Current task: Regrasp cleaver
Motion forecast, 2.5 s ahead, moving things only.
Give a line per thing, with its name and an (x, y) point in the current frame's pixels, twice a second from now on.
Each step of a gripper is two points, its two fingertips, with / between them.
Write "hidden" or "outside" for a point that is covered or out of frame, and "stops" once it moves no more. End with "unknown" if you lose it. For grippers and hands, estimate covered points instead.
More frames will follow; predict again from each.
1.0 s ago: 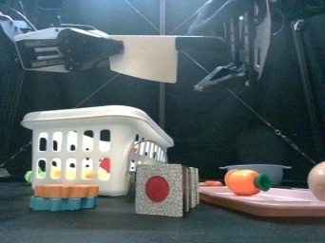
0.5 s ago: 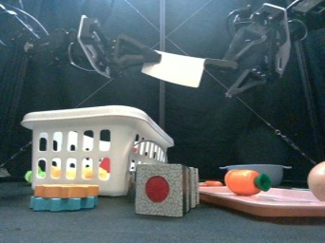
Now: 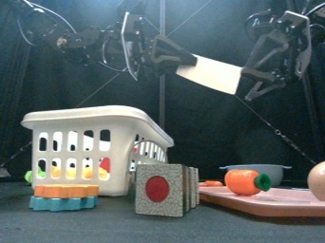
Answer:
toy cleaver with black handle: (216, 75) (221, 81) (221, 84) (221, 85) (222, 87) (224, 91)
left gripper: (196, 61)/(194, 60) (202, 68)/(200, 67) (203, 71)/(201, 69) (203, 72)/(200, 71) (203, 74)/(201, 73) (205, 80)/(203, 79)
right gripper: (242, 72)/(247, 99) (267, 60)/(272, 84) (268, 77)/(266, 84) (264, 82)/(260, 90) (261, 88)/(254, 98) (263, 89)/(257, 94)

